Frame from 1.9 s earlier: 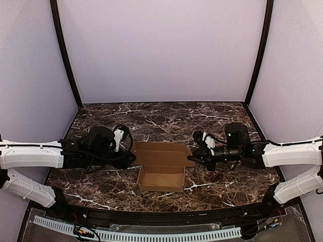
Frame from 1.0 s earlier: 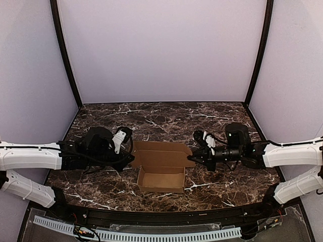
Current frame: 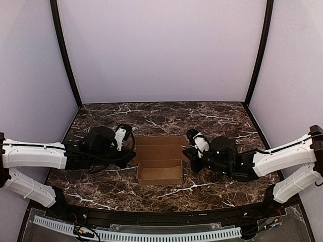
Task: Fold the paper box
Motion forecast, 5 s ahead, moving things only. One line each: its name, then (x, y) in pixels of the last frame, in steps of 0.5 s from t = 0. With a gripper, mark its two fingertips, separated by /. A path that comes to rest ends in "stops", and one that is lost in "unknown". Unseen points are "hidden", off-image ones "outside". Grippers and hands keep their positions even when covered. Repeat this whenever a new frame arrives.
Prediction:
brown cardboard box: (160, 159) (157, 156) (156, 155) (154, 154) (151, 157) (151, 158) (152, 160) (156, 160) (160, 164) (162, 169) (165, 172)
robot's left gripper: (135, 154)/(135, 155) (136, 151)/(136, 151) (137, 150)/(138, 150) (136, 150)/(136, 150) (134, 152)/(135, 152) (134, 157)/(135, 157) (135, 158)/(136, 158) (137, 158)/(138, 158) (140, 159)/(140, 159) (139, 165)/(140, 165) (143, 166)/(144, 166)
robot's right gripper: (183, 152)/(183, 151) (177, 148)/(178, 147) (175, 147)/(176, 147) (172, 146)/(172, 146) (170, 151)/(170, 151) (170, 153)/(171, 153) (167, 157)/(173, 154) (168, 151)/(179, 147) (178, 148)/(191, 143) (183, 136)/(195, 131) (168, 137)/(180, 131)

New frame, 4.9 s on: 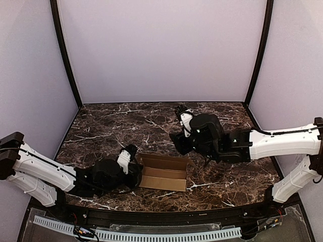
brown cardboard box: (164, 172) (170, 174) (173, 176) (176, 181) (175, 183) (175, 184) (173, 184) (171, 189) (171, 189) (172, 189) (175, 190)
robot's left gripper: (142, 166)/(142, 167) (148, 167)/(149, 167) (151, 168)/(152, 169) (149, 174)/(154, 178) (149, 173)/(156, 178) (145, 169)/(151, 174) (134, 168)/(138, 172) (136, 167)/(141, 171) (143, 165)/(153, 173) (150, 171)/(159, 179) (153, 174)/(161, 180)
robot's right gripper: (171, 135)/(183, 129) (166, 144)/(176, 139) (167, 152)/(174, 149) (171, 161)/(176, 158) (171, 164)/(177, 161) (168, 161)/(173, 159) (167, 170)/(171, 169) (171, 181)/(173, 180) (170, 182)/(174, 180) (173, 180)/(177, 178) (177, 180)/(185, 176)

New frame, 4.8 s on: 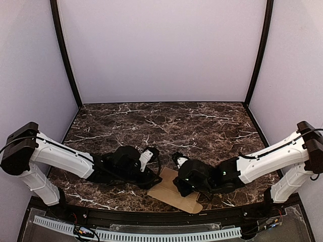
brown cardboard box: (175, 190) (176, 190) (176, 190) (173, 187) (169, 184) (166, 180) (163, 181) (160, 181) stops
robot's left gripper: (153, 173)/(161, 180) (154, 174)/(162, 180) (154, 175)/(162, 180) (154, 176)/(161, 180) (148, 176)/(156, 180) (139, 174)/(147, 176) (133, 172)/(141, 173) (133, 172)/(141, 174) (133, 173)/(141, 174) (132, 172)/(142, 173) (128, 171)/(138, 171)
robot's right gripper: (174, 182)/(180, 179) (185, 178)/(197, 173) (195, 187)/(208, 184) (191, 189)/(204, 189) (188, 179)/(197, 181) (183, 171)/(188, 171) (180, 169)/(184, 170) (179, 173)/(183, 174) (179, 177)/(182, 178) (181, 176)/(181, 176) (182, 175)/(183, 175)

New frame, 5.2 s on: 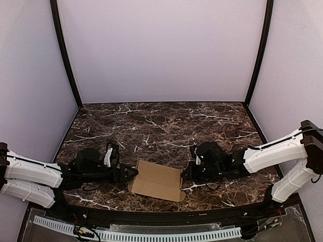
brown cardboard box: (158, 181) (158, 180) (157, 179) (152, 173) (145, 170) (141, 171) (136, 173) (135, 176) (136, 176) (142, 171) (150, 166)
robot's left gripper: (128, 173)/(137, 172) (137, 176)/(143, 173) (139, 175)/(143, 172) (134, 168)/(136, 164) (127, 165)/(126, 159) (124, 163)/(121, 157) (121, 163)/(116, 157) (121, 165)/(117, 158) (121, 165)/(116, 159) (120, 162)/(113, 154) (112, 148)/(109, 145)
robot's right gripper: (182, 175)/(182, 175) (182, 175)/(183, 175) (182, 174)/(183, 175) (179, 163)/(189, 157) (180, 172)/(183, 143) (175, 179)/(175, 149) (169, 184)/(165, 168) (161, 178)/(159, 167) (160, 178)/(158, 171) (163, 177)/(162, 168) (173, 173)/(175, 158)

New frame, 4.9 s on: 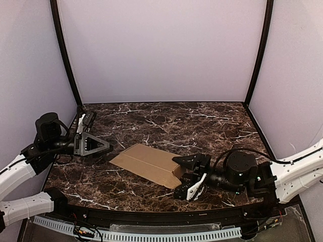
brown cardboard box: (149, 165) (153, 167) (155, 171) stops
robot's left gripper: (113, 149)/(109, 145) (107, 149)/(110, 150) (113, 157)/(122, 161) (123, 167)/(131, 171) (127, 164)/(130, 165) (127, 164)/(129, 165) (127, 165)/(129, 166) (129, 164)/(129, 164) (130, 162)/(131, 162) (132, 162)/(132, 162) (131, 165)/(132, 165)
robot's right gripper: (173, 173)/(173, 159) (174, 173)/(176, 158) (176, 183)/(176, 171) (174, 184)/(175, 172) (174, 185)/(175, 173) (174, 185)/(175, 173) (174, 184)/(175, 172) (170, 185)/(172, 173) stops

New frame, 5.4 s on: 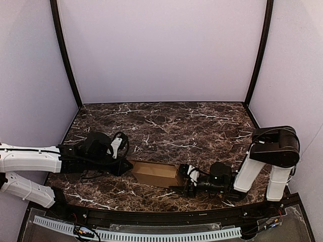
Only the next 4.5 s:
robot's right gripper: (170, 187)/(175, 173) (171, 186)/(178, 165) (176, 183)/(183, 160) (176, 179)/(182, 155) (164, 168)/(174, 151) (168, 169)/(173, 162) (171, 164)/(171, 164) (175, 171)/(175, 171) (175, 168)/(175, 167) (176, 161)/(176, 161)

